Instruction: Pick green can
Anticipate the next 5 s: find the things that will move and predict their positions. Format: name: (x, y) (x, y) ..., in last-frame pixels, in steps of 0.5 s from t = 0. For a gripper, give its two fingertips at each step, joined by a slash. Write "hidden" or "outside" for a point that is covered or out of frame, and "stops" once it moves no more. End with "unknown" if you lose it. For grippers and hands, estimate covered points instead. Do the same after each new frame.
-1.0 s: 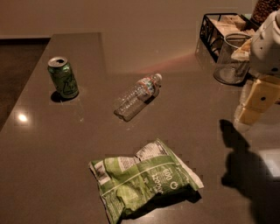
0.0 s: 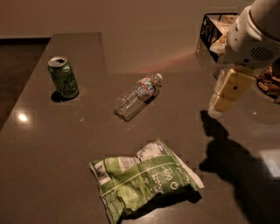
robot gripper: (214, 115)/(212, 49) (184, 108)/(184, 47) (153, 102)/(157, 46) (127, 96)/(135, 44) (108, 90)/(119, 42) (89, 85)/(103, 39) (76, 83)/(91, 38) (73, 84)/(88, 39) (70, 87)/(86, 42) (63, 90)/(80, 45) (56, 89)/(73, 49)

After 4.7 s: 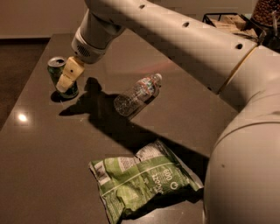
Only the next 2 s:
green soda can: (63, 78) (63, 78) (61, 76) (56, 71) (47, 63)
robot gripper: (60, 90)/(77, 46) (53, 89)/(71, 50) (50, 84)/(63, 57) (46, 77)/(55, 60) (37, 70)/(47, 51)

